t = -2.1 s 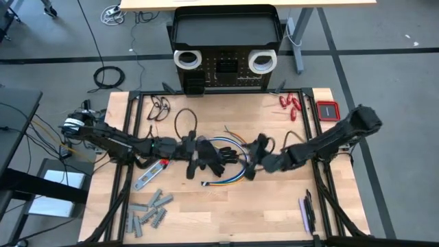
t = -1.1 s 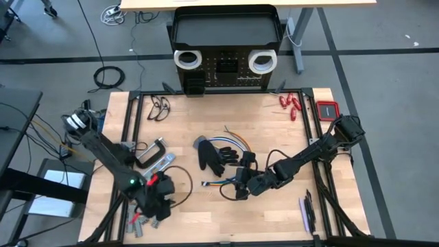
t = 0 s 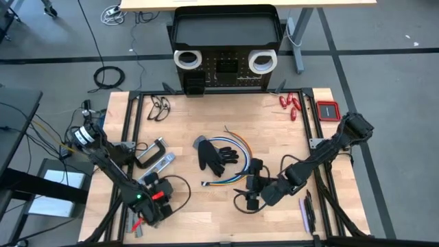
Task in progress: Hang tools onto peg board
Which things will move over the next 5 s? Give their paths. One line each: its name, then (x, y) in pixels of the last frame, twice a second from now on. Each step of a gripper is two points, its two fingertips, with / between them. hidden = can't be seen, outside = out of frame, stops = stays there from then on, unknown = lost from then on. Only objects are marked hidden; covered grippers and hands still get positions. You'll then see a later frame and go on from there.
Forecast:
grey plastic holder strip: hidden hidden hidden hidden hidden (218, 145) (223, 93) (228, 71) (230, 67) hidden hidden
robot's left gripper: (168, 188)/(169, 193) (191, 164)/(194, 168) (207, 148)/(210, 153) (211, 147)/(214, 152) (212, 150)/(214, 155) (191, 143)/(195, 149) (191, 149)/(194, 154) (191, 151)/(194, 156) (193, 149)/(196, 154) (194, 151)/(197, 156) (180, 157)/(182, 163)
robot's right gripper: (234, 188)/(235, 174) (216, 179)/(220, 166) (203, 171)/(210, 157) (201, 163)/(207, 154) (207, 157)/(209, 155) (220, 147)/(222, 145) (232, 90)/(232, 89) (240, 65)/(240, 63) (242, 61)/(241, 59) (242, 63)/(240, 57) (238, 88)/(240, 79)

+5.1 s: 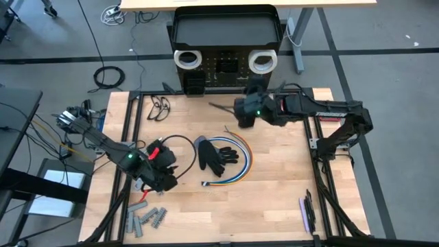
grey plastic holder strip: hidden hidden hidden hidden hidden (165, 183) (165, 179) (171, 180) (182, 183) (183, 181) (188, 170)
robot's left gripper: (174, 160)/(177, 167) (170, 177)/(174, 184) (166, 180)/(172, 187) (173, 180)/(178, 189) (161, 182)/(167, 190) (167, 177)/(172, 183) (166, 173)/(170, 176) (174, 176)/(176, 180) (189, 185)/(189, 188) (191, 186)/(191, 189) (187, 157)/(188, 166)
robot's right gripper: (235, 102)/(237, 93) (228, 144)/(229, 135) (228, 147)/(229, 138) (220, 147)/(222, 138) (211, 157)/(212, 148) (207, 164)/(208, 154) (203, 171)/(204, 162) (193, 187)/(191, 179) (184, 189)/(183, 181) (184, 187)/(184, 184) (189, 179)/(189, 176)

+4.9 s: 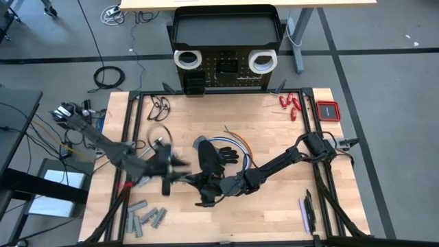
grey plastic holder strip: (182, 178) (208, 132) (222, 71) hidden (221, 71) stops
grey plastic holder strip: (148, 215) (148, 215) (148, 215) (148, 215) (148, 215) (148, 215) hidden (148, 215) hidden (171, 183) (171, 183)
robot's left gripper: (191, 164)/(191, 172) (177, 146)/(178, 156) (180, 153)/(182, 161) (181, 155)/(182, 163) (168, 174)/(168, 182) (146, 214)/(149, 220) (149, 211)/(153, 218) (174, 182)/(177, 185) (155, 206)/(156, 212) (129, 218)/(131, 226) (146, 210)/(146, 217)
robot's right gripper: (186, 180)/(186, 178) (215, 123)/(216, 120) (225, 74)/(226, 72) (227, 68)/(230, 64) (216, 104)/(219, 96) (206, 148)/(206, 140) (204, 159)/(205, 152) (206, 166)/(207, 159) (207, 167)/(208, 159) stops

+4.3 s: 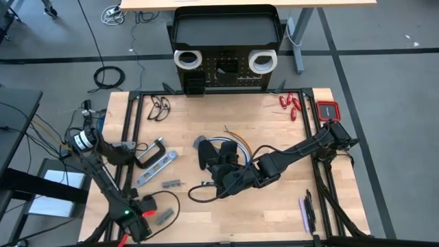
grey plastic holder strip: (165, 217) (165, 217) (165, 217) (167, 216) (167, 216) (169, 210) stops
grey plastic holder strip: hidden hidden hidden (179, 194) (179, 194) (186, 189) (195, 186) (195, 186) (190, 184) (187, 182) (192, 190)
robot's left gripper: (135, 212)/(137, 220) (129, 218)/(130, 226) (171, 186)/(171, 193) (155, 200)/(156, 207) (159, 217)/(161, 225) (159, 208)/(161, 215) (159, 205)/(160, 212) (158, 207)/(159, 215) (160, 207)/(161, 214) (160, 205)/(161, 213) (162, 204)/(164, 211)
robot's right gripper: (208, 168)/(209, 160) (208, 169)/(209, 162) (208, 170)/(209, 162) (201, 202)/(200, 194) (180, 206)/(181, 195) (181, 199)/(186, 188) (190, 197)/(196, 186) (192, 194)/(200, 186) (190, 188)/(196, 181) (192, 190)/(195, 185) (196, 191)/(197, 187)

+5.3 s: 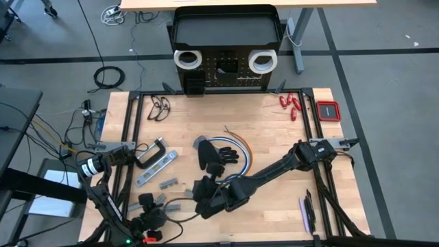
grey plastic holder strip: (171, 208) (173, 206) (176, 205) (178, 203) (178, 202) (178, 202) (178, 202) (178, 202) (178, 202) (177, 200) (177, 197)
grey plastic holder strip: (194, 194) (194, 194) (194, 194) (193, 193) (195, 180) (207, 132) (223, 81) (228, 68) stops
robot's left gripper: (163, 204)/(165, 211) (166, 204)/(168, 211) (172, 202)/(174, 209) (177, 199)/(179, 206) (167, 190)/(170, 197) (175, 194)/(177, 201) (179, 186)/(181, 193) (179, 187)/(181, 193) (176, 194)/(178, 201) (178, 195)/(181, 205) (182, 195)/(184, 200)
robot's right gripper: (196, 184)/(196, 183) (195, 201)/(197, 191) (197, 198)/(199, 188) (196, 196)/(198, 187) (197, 191)/(198, 186) (210, 128)/(213, 122) (223, 79)/(227, 76) (229, 68)/(235, 65) (220, 81)/(228, 74) (214, 131)/(219, 121) (214, 146)/(218, 135)

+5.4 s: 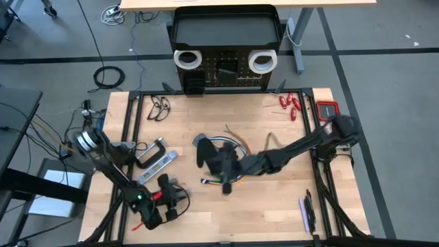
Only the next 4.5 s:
grey plastic holder strip: (176, 196) (181, 190) (187, 191) (190, 190) hidden hidden hidden hidden hidden hidden
robot's left gripper: (184, 191)/(185, 196) (185, 187)/(186, 192) (192, 188)/(191, 194) (193, 186)/(193, 191) (194, 187)/(193, 193) (192, 195)/(191, 201) (195, 190)/(194, 195) (190, 190)/(188, 197) (165, 162)/(164, 172) (173, 179)/(172, 188)
robot's right gripper: (204, 174)/(204, 162) (190, 198)/(186, 190) (186, 188)/(184, 183) (187, 190)/(186, 185) (188, 190)/(187, 186) (188, 192)/(187, 188) (188, 192)/(187, 190) (184, 192)/(184, 190) (186, 151)/(186, 148) (211, 77)/(212, 75)

